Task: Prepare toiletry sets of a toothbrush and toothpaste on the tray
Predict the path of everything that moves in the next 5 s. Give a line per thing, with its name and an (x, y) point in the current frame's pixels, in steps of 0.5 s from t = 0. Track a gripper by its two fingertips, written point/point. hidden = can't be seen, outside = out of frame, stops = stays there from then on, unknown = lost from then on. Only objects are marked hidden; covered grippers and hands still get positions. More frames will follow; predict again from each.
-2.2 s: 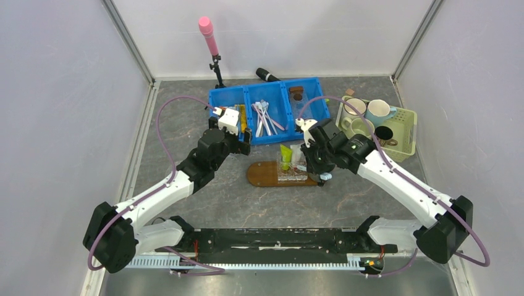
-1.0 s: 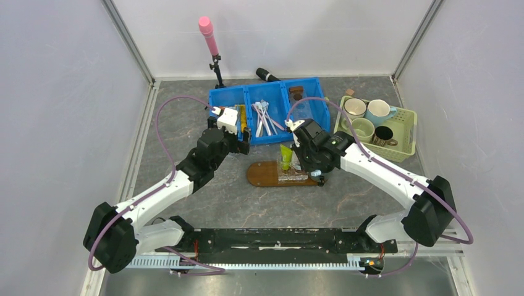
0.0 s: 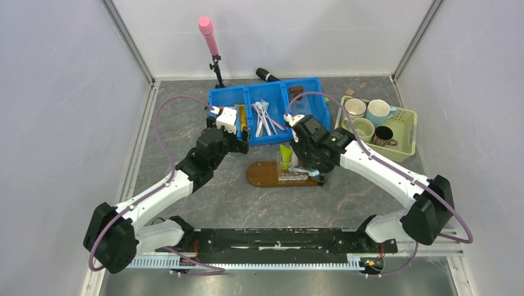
white toothbrush: (264, 119) (264, 119) (264, 119) (264, 120) (265, 120) (265, 118) (268, 114) (275, 111) (281, 111) (283, 115) (283, 119)
robot's left gripper: (226, 127)/(249, 134) (228, 120)/(251, 127) (256, 99)/(278, 100) (264, 117)/(276, 116) (265, 127)/(270, 127) (266, 121)/(268, 121) (263, 113)/(265, 113) (263, 121)/(264, 122) (272, 124)/(273, 126) (275, 126)/(275, 128) (275, 128)/(276, 130)
robot's right gripper: (300, 164)/(304, 162) (298, 149)/(316, 141) (315, 132)/(340, 125) (327, 136)/(352, 131) (328, 139)/(352, 134) (327, 139)/(352, 134) (318, 131)/(341, 125) (297, 113)/(317, 101) (291, 113)/(307, 96) (288, 111)/(299, 97) (289, 108)/(291, 105)

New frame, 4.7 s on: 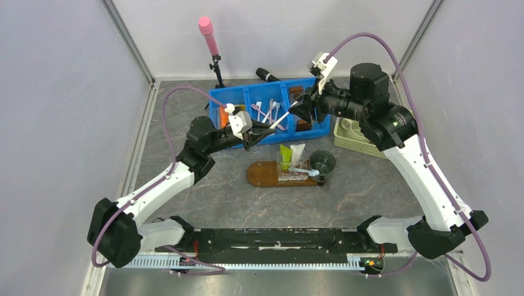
white toothbrush: (283, 117) (283, 121) (286, 142) (290, 158) (294, 160) (294, 163) (292, 166) (290, 168) hidden hidden (286, 173)
robot's left gripper: (275, 127)/(276, 129) (275, 129)/(276, 132) (264, 121)/(274, 146) (216, 132)/(238, 143) (192, 142)/(217, 146) stops
robot's right gripper: (289, 108)/(295, 100) (289, 111)/(291, 108) (295, 129)/(297, 125) (295, 153)/(297, 149) (298, 155)/(299, 151) (295, 159)/(296, 155) (292, 162)/(293, 158) (290, 165)/(291, 161) (290, 167)/(291, 163) (290, 168)/(291, 162) (287, 173)/(293, 150)

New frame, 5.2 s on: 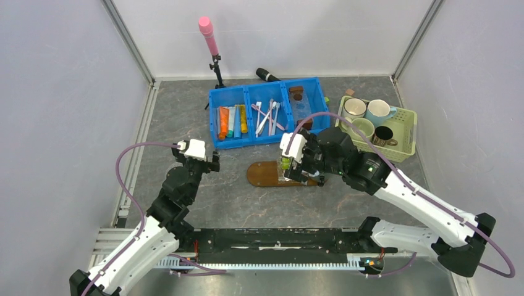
dark brown mug: (383, 137) (383, 137) (383, 137) (383, 137) (383, 137) (382, 137) (389, 126) (375, 103) (314, 98) (255, 104) (237, 114)
robot's left gripper: (192, 142)/(217, 146) (194, 142)/(219, 147) (197, 133)/(222, 134) (202, 141)/(227, 144) (203, 151)/(226, 156) (201, 149)/(225, 154) (201, 150)/(225, 155) (205, 138)/(229, 143) (218, 128)/(241, 131) (219, 120)/(241, 120) (220, 124)/(239, 121)
robot's right gripper: (286, 171)/(293, 144) (289, 153)/(305, 130) (315, 117)/(340, 107) (365, 109)/(387, 114) (386, 130)/(399, 132) (385, 136)/(391, 136) (394, 130)/(395, 130) (393, 101)/(394, 101) (325, 92)/(326, 92) (256, 103)/(258, 103) (248, 110)/(250, 109)

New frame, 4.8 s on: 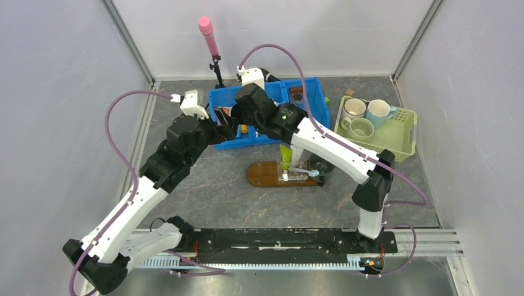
dark brown mug: (237, 114) hidden hidden (227, 132) (239, 144) (252, 156) (261, 163) (266, 166) stops
robot's left gripper: (217, 123)/(238, 120) (223, 122)/(237, 119) (223, 127)/(224, 127) (218, 129)/(219, 129) (234, 137)/(235, 138) (251, 154)/(251, 154) (262, 160)/(263, 161) (265, 159)/(266, 159) (266, 160)/(267, 160) (266, 160)/(268, 162) (264, 157)/(269, 164)
robot's right gripper: (249, 110)/(250, 109) (243, 115)/(244, 115) (237, 125)/(241, 124) (262, 127)/(289, 121) (320, 130)/(349, 130) (340, 132)/(370, 134) (349, 131)/(381, 135) stops

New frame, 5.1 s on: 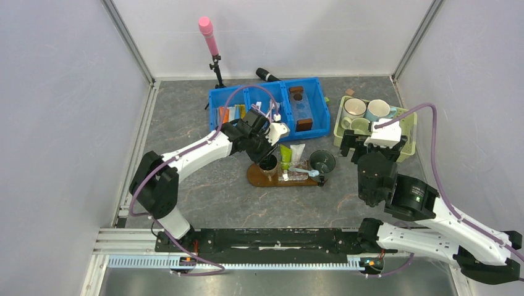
robot's left gripper: (264, 157)/(267, 162) (263, 161)/(264, 162) (262, 161)/(263, 162) (264, 161)/(265, 162) (261, 156)/(267, 165) (254, 142)/(267, 158) (222, 121)/(244, 128) (188, 119)/(213, 116) (161, 125)/(189, 121) (157, 125)/(185, 121) (170, 132)/(197, 130)
robot's right gripper: (347, 131)/(379, 134) (348, 132)/(380, 135) (348, 132)/(379, 135) (347, 133)/(379, 136) (347, 133)/(379, 136) (348, 133)/(380, 136) (347, 133)/(378, 136) (334, 132)/(365, 131) (329, 119)/(358, 118) (349, 110)/(376, 113) (362, 114)/(388, 121)

